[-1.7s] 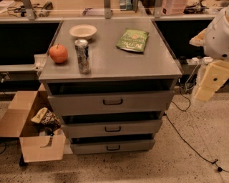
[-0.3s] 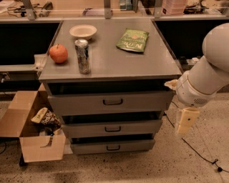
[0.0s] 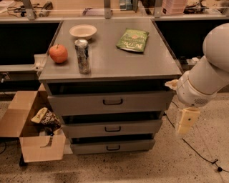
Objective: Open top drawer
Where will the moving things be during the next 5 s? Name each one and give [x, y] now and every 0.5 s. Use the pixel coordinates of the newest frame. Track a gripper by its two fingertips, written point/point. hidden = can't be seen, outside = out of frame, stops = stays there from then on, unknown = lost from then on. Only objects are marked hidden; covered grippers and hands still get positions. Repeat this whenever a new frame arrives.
gray drawer with black handle: [111, 100] [111, 100] [111, 100] [111, 100] [111, 100] [111, 100] [111, 101] [111, 104] [112, 108] stops
white robot gripper with yellow fingers: [165, 84]/[180, 136] [154, 87]/[171, 134] [143, 90]/[161, 133] [139, 89]/[155, 128] [137, 88]/[151, 123] [137, 87]/[148, 119] [138, 93]/[145, 114] [140, 102]/[143, 112] [140, 105]/[144, 115] [141, 105]/[145, 116] [140, 103]/[145, 116]

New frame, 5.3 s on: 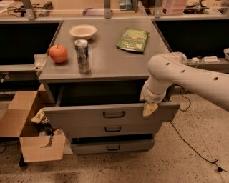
gray drawer with black handle: [112, 107] [112, 107] [112, 107] [112, 107] [112, 109] [113, 113] [113, 117] stops
white robot gripper with yellow fingers: [140, 100]/[145, 115] [138, 89]/[151, 125] [139, 93]/[153, 129] [141, 98]/[155, 132] [145, 104]/[153, 129] [150, 116]/[154, 129] [153, 122]/[157, 135] [153, 122]/[157, 135] [153, 122]/[157, 135] [154, 117]/[161, 141] [152, 107]/[165, 148]

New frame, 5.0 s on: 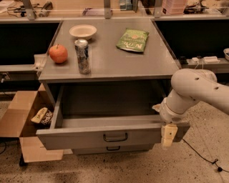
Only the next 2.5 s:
gray drawer with black handle: [113, 117] [113, 117] [113, 120] [114, 125] stops
white robot gripper with yellow fingers: [152, 107]/[165, 148] [156, 117]/[169, 150] [160, 128]/[170, 151] [164, 137]/[170, 154] [163, 129]/[176, 160] [161, 120]/[180, 164]

